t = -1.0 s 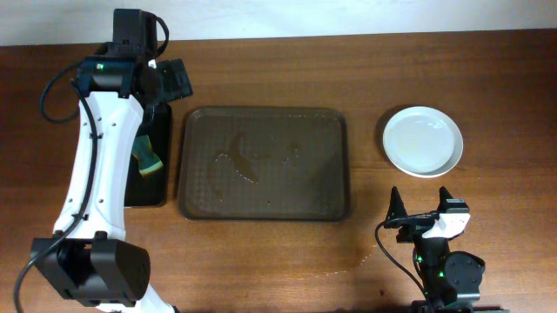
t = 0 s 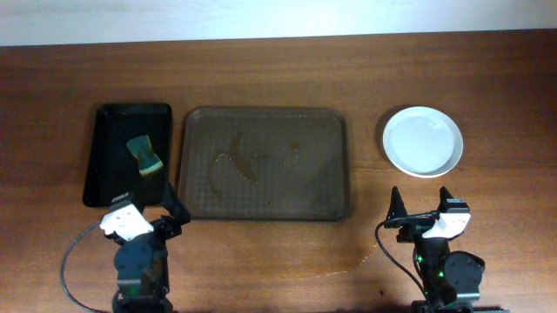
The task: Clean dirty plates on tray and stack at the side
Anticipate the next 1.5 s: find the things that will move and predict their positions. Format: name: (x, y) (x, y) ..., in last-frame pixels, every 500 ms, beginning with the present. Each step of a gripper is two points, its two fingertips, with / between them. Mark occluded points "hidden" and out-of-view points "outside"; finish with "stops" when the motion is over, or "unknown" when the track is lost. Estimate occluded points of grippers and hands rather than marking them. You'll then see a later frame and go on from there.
robot's left gripper: (126, 201)/(167, 184) (118, 213)/(157, 194) stops

